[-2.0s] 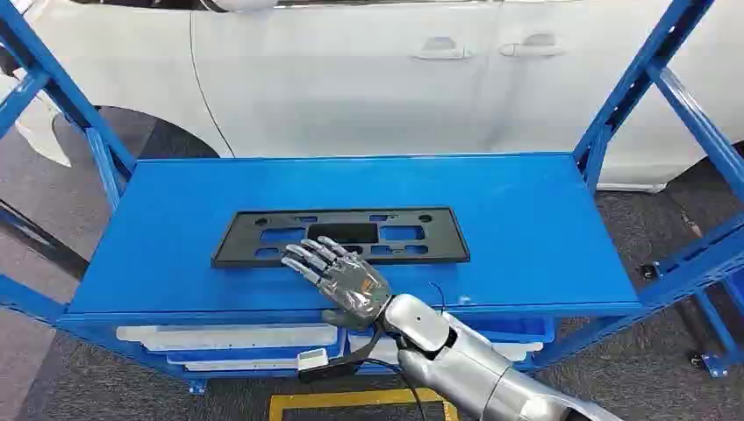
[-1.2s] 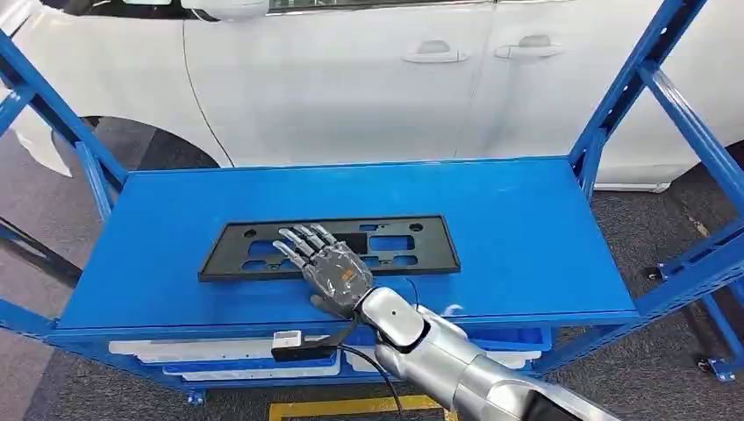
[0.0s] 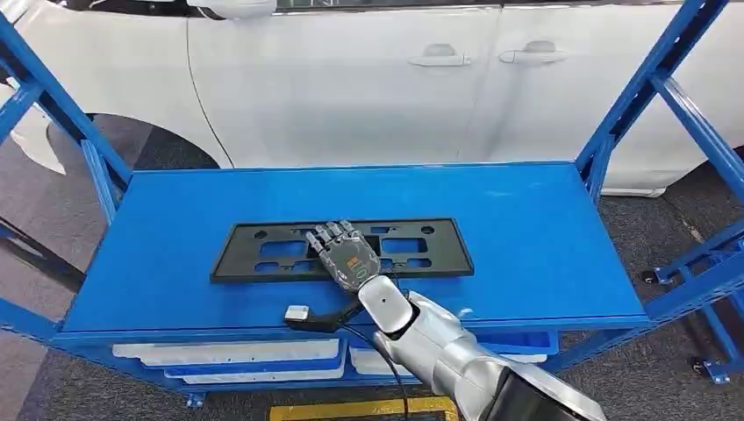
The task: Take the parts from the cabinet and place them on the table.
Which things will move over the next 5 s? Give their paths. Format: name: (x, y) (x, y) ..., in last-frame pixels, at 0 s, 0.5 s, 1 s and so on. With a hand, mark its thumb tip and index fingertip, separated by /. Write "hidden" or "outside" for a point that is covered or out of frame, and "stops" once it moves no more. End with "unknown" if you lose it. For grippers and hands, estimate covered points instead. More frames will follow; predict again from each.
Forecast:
black license plate holder: (343, 249) (351, 243) (342, 215) (384, 122) (418, 157) (432, 176) (410, 172) (404, 148) (438, 121) (452, 128) (453, 158)
right robot hand: (331, 269)/(307, 235) (339, 263)/(322, 245) (331, 234)/(317, 209) (372, 173)/(392, 157) (403, 246)/(400, 201) (413, 291)/(397, 228) (397, 300)/(379, 230) (402, 276)/(388, 207) (439, 213)/(446, 160) (448, 215)/(454, 164) (438, 262)/(428, 201)

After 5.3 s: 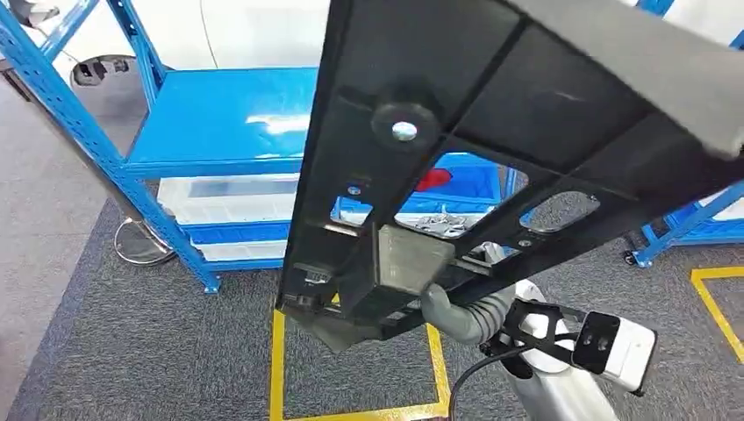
black license plate holder: (453, 176) (480, 170) (494, 174) (504, 168) (513, 161) (504, 165) (491, 172) (483, 178) (484, 185) (486, 192) (485, 185)
right robot hand: (431, 290)/(413, 223) (446, 279)/(432, 215) (458, 286)/(449, 214) (473, 281)/(461, 206) (489, 277)/(473, 197) (477, 281)/(464, 205) (459, 289)/(449, 217) (450, 295)/(442, 227) (456, 298)/(445, 232) (463, 302)/(448, 237) (460, 298)/(446, 228)

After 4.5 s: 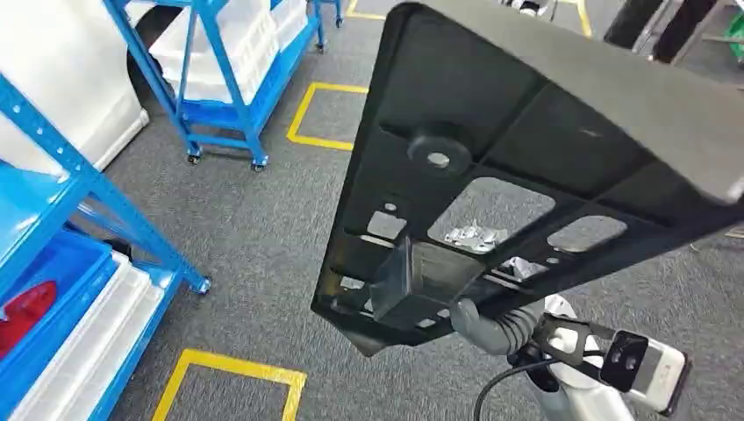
black license plate holder: (486, 192) (485, 185) (482, 182) (491, 176) (490, 165) (487, 154) (477, 141) (470, 144) (473, 156) (470, 159) (465, 160)
right robot hand: (463, 302)/(448, 237) (460, 298)/(446, 228) (457, 295)/(443, 224) (464, 288)/(450, 219) (466, 274)/(458, 209) (466, 260)/(465, 199) (459, 248)/(463, 189) (452, 251)/(456, 191) (453, 258)/(458, 199) (450, 261)/(456, 204) (447, 262)/(452, 204)

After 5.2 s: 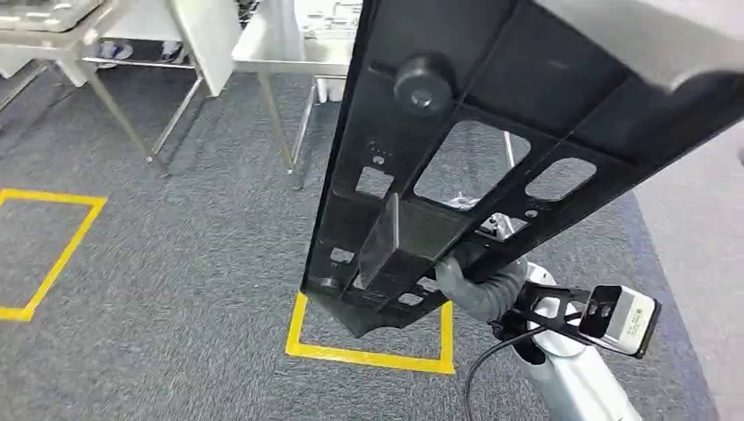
black license plate holder: (464, 158) (451, 158) (444, 153) (440, 146) (434, 140) (422, 144) (410, 149) (406, 134) (405, 124) (392, 127) (392, 130)
right robot hand: (445, 261)/(451, 202) (437, 256)/(446, 202) (434, 247)/(446, 198) (433, 238)/(448, 192) (431, 230)/(448, 187) (420, 233)/(440, 190) (410, 236)/(433, 193) (414, 222)/(437, 178) (415, 214)/(438, 169) (406, 216)/(429, 170) (404, 218)/(429, 172)

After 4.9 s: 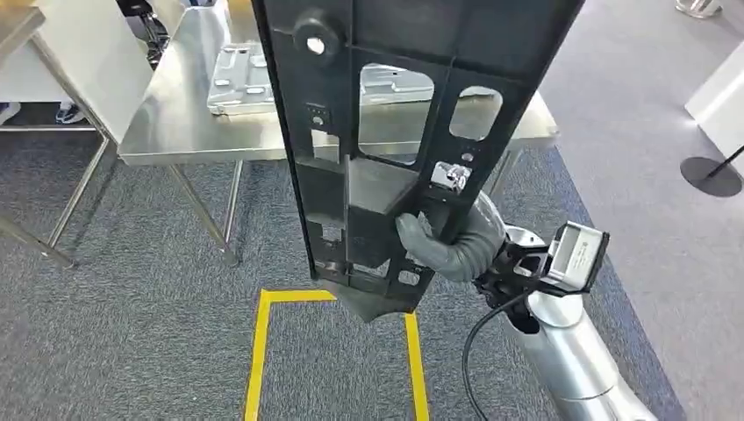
black license plate holder: (392, 129) (392, 135) (406, 137) (435, 139) (459, 140) (466, 139) (473, 137) (481, 136) (489, 126) (495, 79) (501, 33)
right robot hand: (405, 217)/(429, 171) (403, 223)/(428, 177) (413, 226)/(437, 180) (433, 234)/(451, 181) (450, 240)/(464, 181) (456, 239)/(470, 181) (462, 238)/(476, 180) (467, 238)/(483, 180) (474, 222)/(491, 166) (483, 142)/(500, 99) (492, 63)/(509, 33)

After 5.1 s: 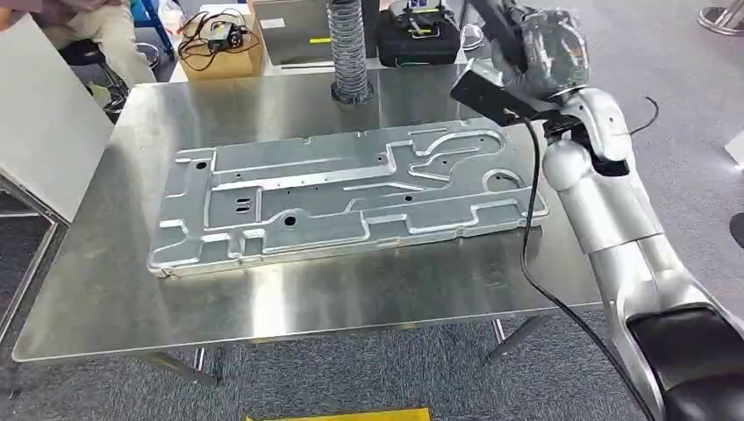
black license plate holder: (502, 23) (448, 101) (393, 180) (388, 205) (382, 210) (385, 211) (396, 202) (396, 178) (392, 151) (389, 125) (388, 104)
right robot hand: (494, 47)/(510, 20) (436, 119)/(440, 97) (379, 191)/(369, 174) (370, 217)/(357, 199) (344, 218)/(342, 155) (436, 245)/(489, 121) (550, 308)/(635, 195) (573, 326)/(647, 238) (574, 332)/(627, 266) (575, 336)/(611, 288) outside

